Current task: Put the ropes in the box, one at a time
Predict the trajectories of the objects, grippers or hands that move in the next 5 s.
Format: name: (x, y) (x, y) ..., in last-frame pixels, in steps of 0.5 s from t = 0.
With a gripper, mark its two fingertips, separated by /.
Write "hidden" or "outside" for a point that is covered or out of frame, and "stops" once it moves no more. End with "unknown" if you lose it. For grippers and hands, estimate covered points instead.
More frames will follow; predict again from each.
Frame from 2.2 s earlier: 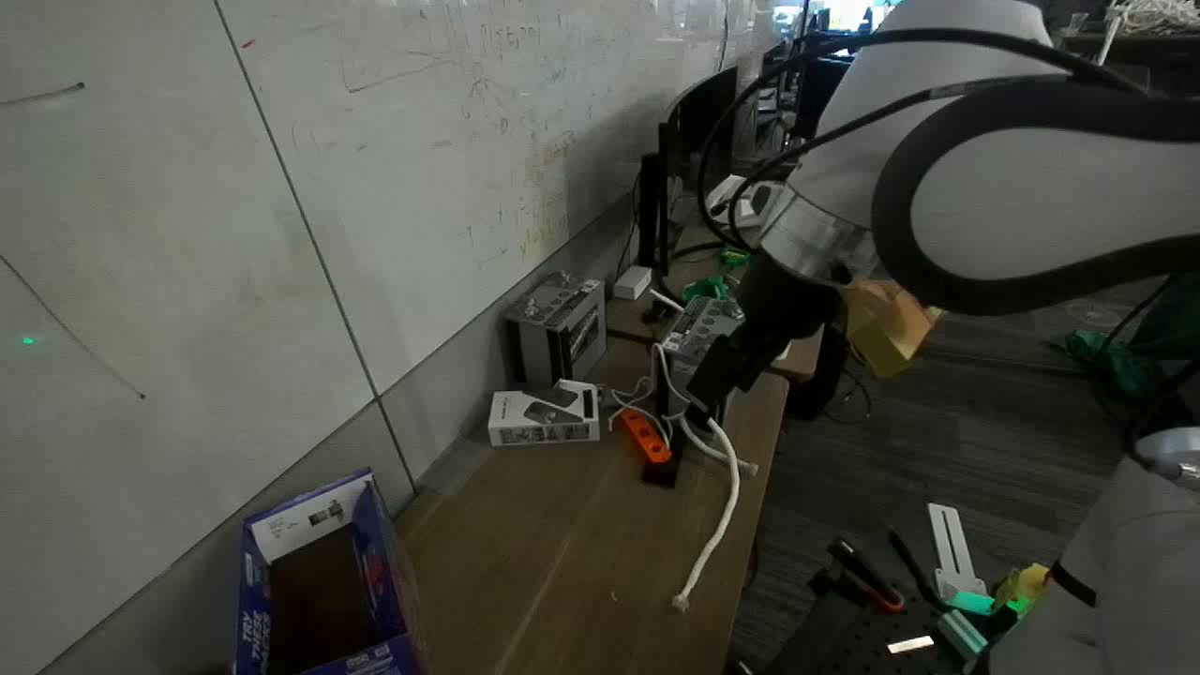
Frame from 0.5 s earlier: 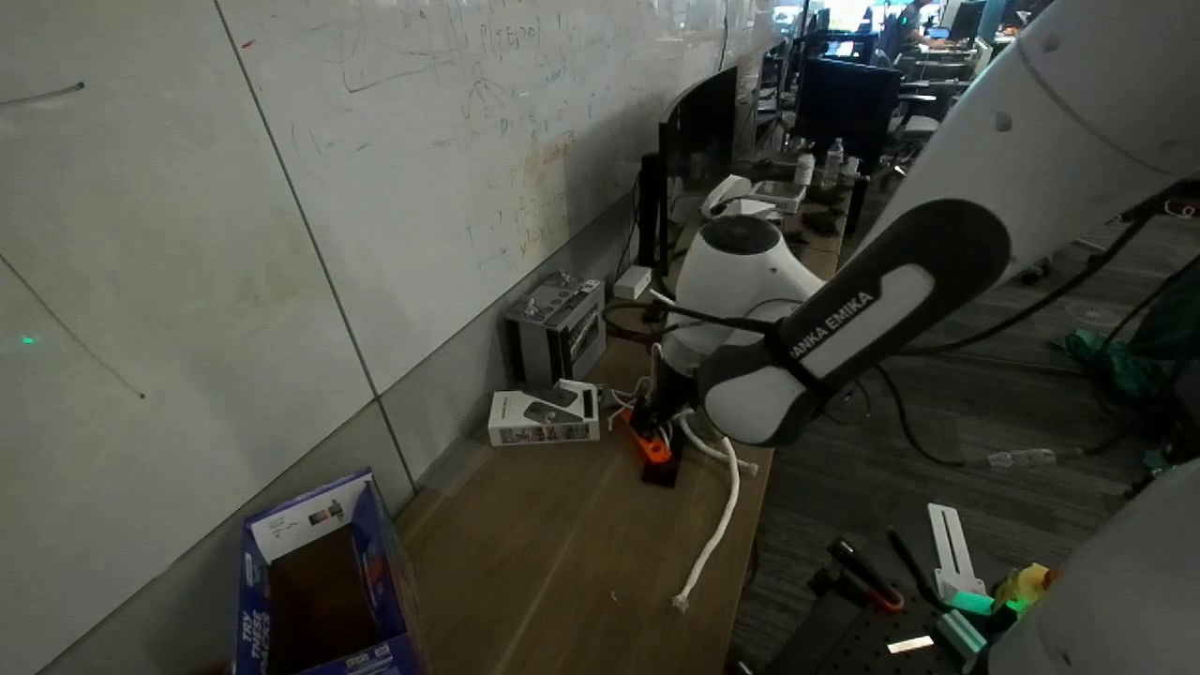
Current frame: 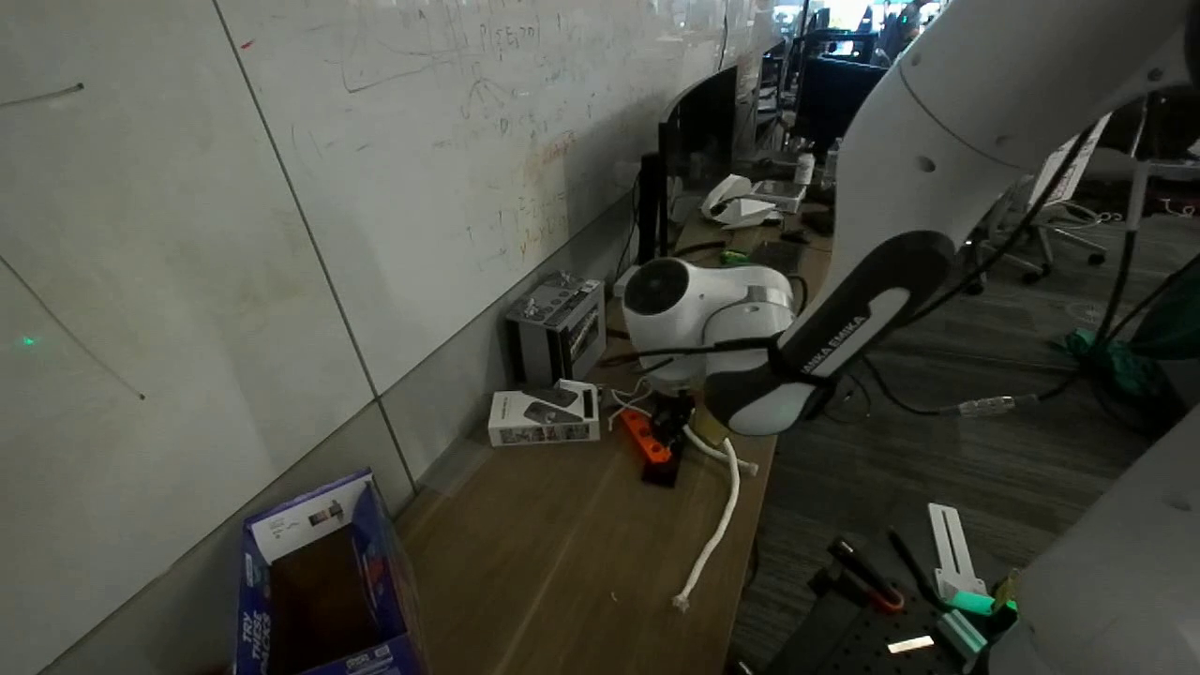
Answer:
gripper: (710, 395)/(677, 436) (690, 434)/(678, 483) (675, 413)/(675, 461) (676, 399)/(680, 445) (673, 394)/(683, 437) (673, 395)/(687, 437) (677, 394)/(691, 435) (679, 401)/(689, 429) (687, 413)/(688, 417) (691, 425)/(692, 427) (668, 429)/(668, 431)

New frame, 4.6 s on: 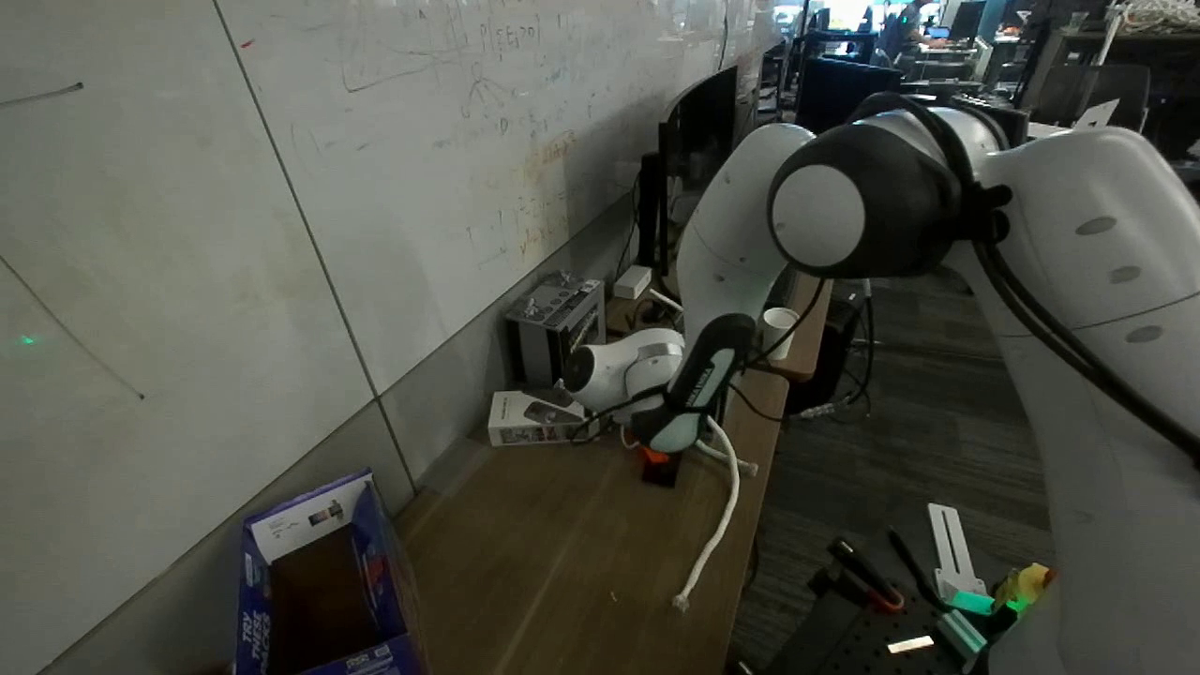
thin white rope: (639, 407) (631, 409) (621, 431) (519, 469) (400, 479) (320, 456) (305, 464) (365, 527) (398, 577) (390, 610) (407, 614)
gripper: (689, 428)/(689, 430) (661, 426)/(661, 428) (621, 402)/(619, 403) (505, 376)/(501, 376) (324, 308)/(318, 306) (141, 226)/(134, 222) (106, 221)/(100, 216) (275, 368)/(271, 366) (317, 493)/(314, 492) (266, 603)/(263, 603) (321, 618)/(318, 618)

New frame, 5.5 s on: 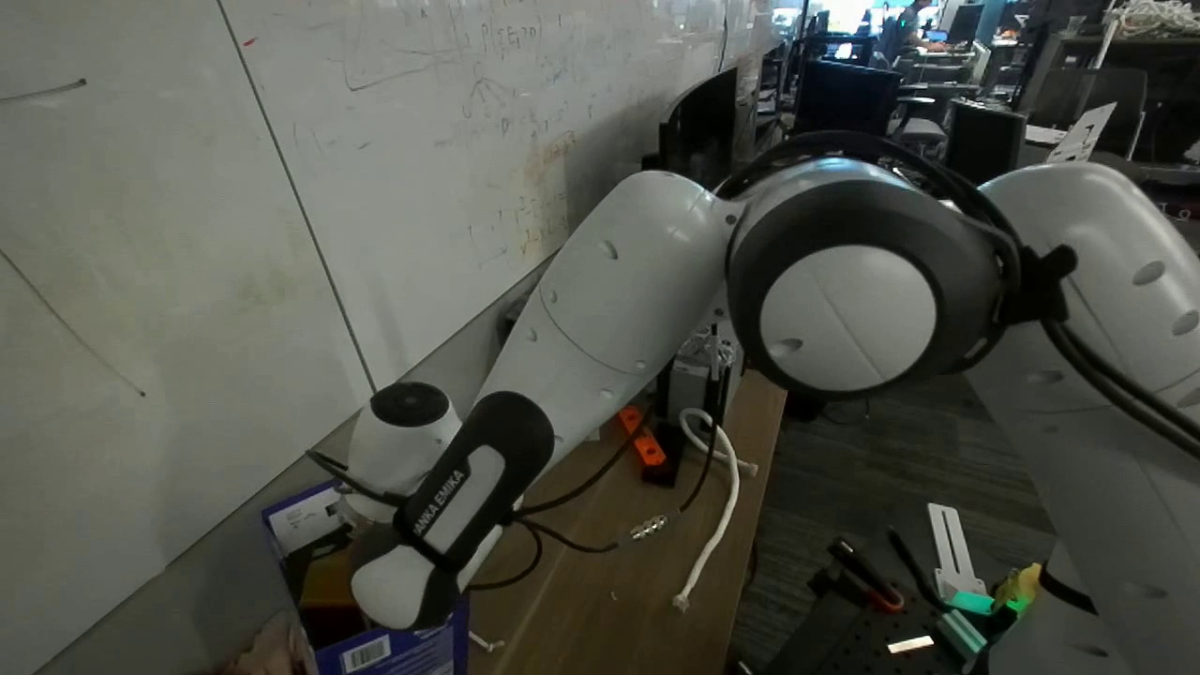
thin white rope: (431, 611) (464, 602) (495, 591) (525, 567) (544, 533) stops
blue cardboard box: (368, 585) (418, 574) (460, 564) (474, 551) (469, 538) stops
gripper: (359, 592)/(356, 592) (427, 573)/(425, 574) (480, 557)/(478, 557) (508, 518)/(506, 518) (484, 475)/(482, 475) (466, 456)/(435, 456) (508, 419)/(444, 414) (610, 356)/(549, 347) (698, 372)/(642, 380) (753, 357)/(706, 376) (751, 382)/(718, 407)

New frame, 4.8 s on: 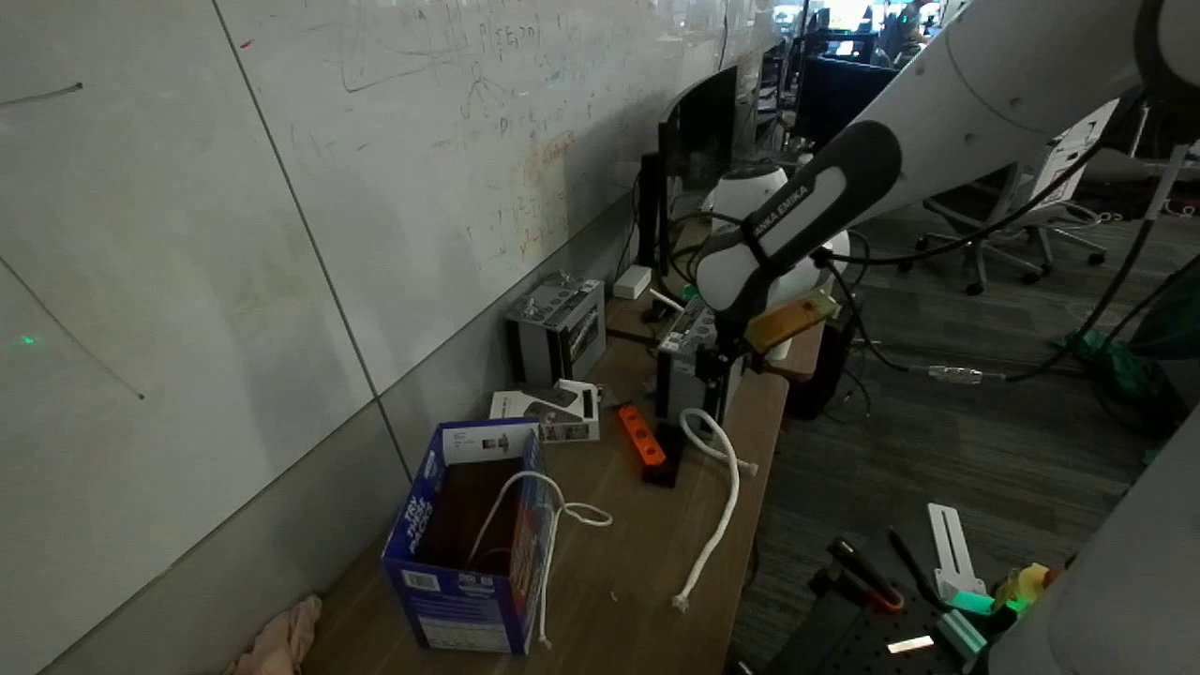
thick white rope: (716, 489) (716, 489) (716, 489) (716, 489) (716, 489) (716, 489) (714, 485) (711, 481) (703, 467) (672, 417) (621, 364)
gripper: (756, 369)/(717, 392) (749, 393)/(719, 420) (745, 411)/(715, 434) (743, 418)/(714, 439) (739, 420)/(712, 440) (736, 424)/(711, 442) (727, 435)/(718, 441) (723, 436)/(720, 438) (715, 404)/(711, 405) (691, 353)/(686, 354) (633, 282)/(626, 282)

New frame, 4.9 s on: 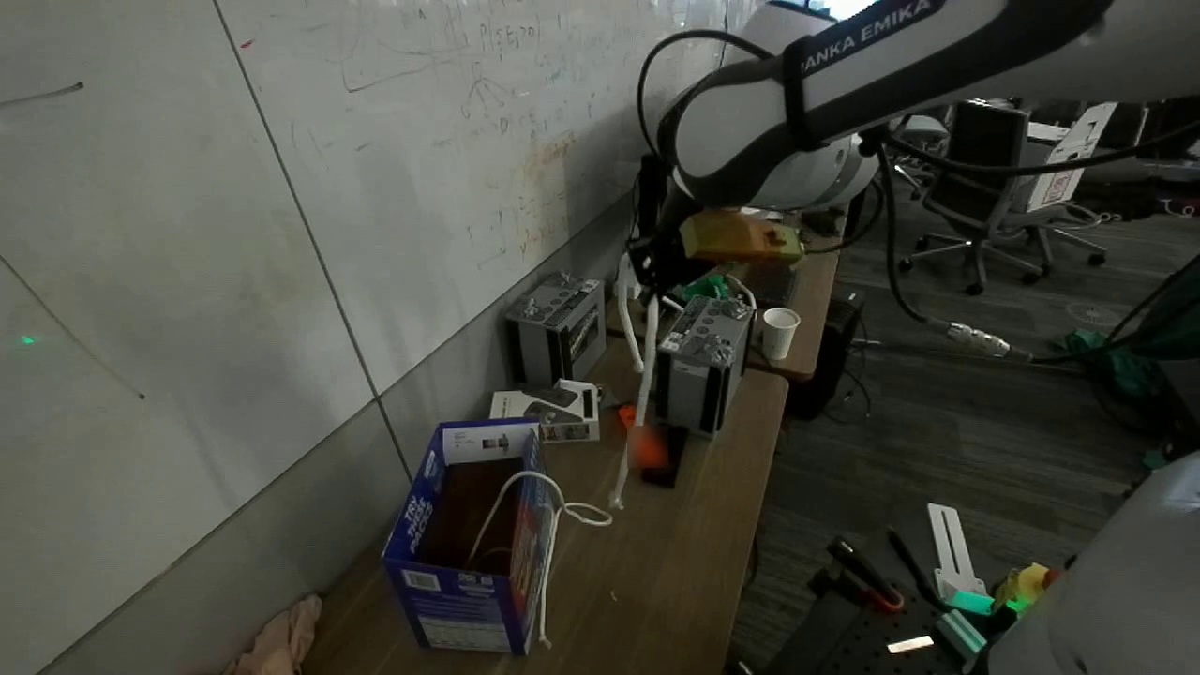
thick white rope: (636, 367) (579, 356) (522, 344) (469, 338) (474, 406) (473, 459) (472, 480) (480, 481) (487, 482) (486, 482) (489, 516)
gripper: (652, 300)/(646, 300) (576, 244)/(568, 242) (509, 241)/(499, 240) (470, 234)/(459, 233) (471, 298)/(460, 299) (454, 386)/(443, 388) (460, 414)/(451, 416) (480, 427)/(471, 429) (482, 435)/(474, 437) (485, 441)/(471, 444) (513, 430)/(460, 443)

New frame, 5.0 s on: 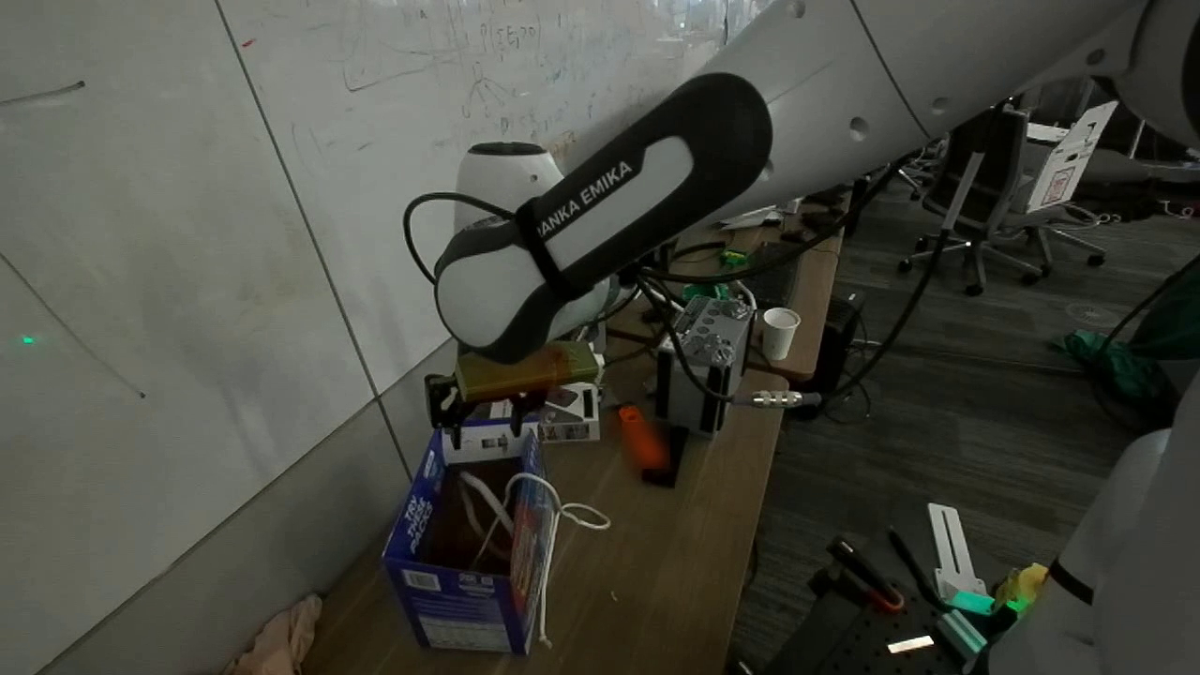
gripper: (513, 430)/(460, 443) (559, 401)/(493, 418) (629, 413)/(572, 441) (648, 427)/(618, 470) (607, 421)/(593, 467) (580, 449)/(574, 494) (578, 479)/(576, 524) (583, 490)/(580, 535) stops

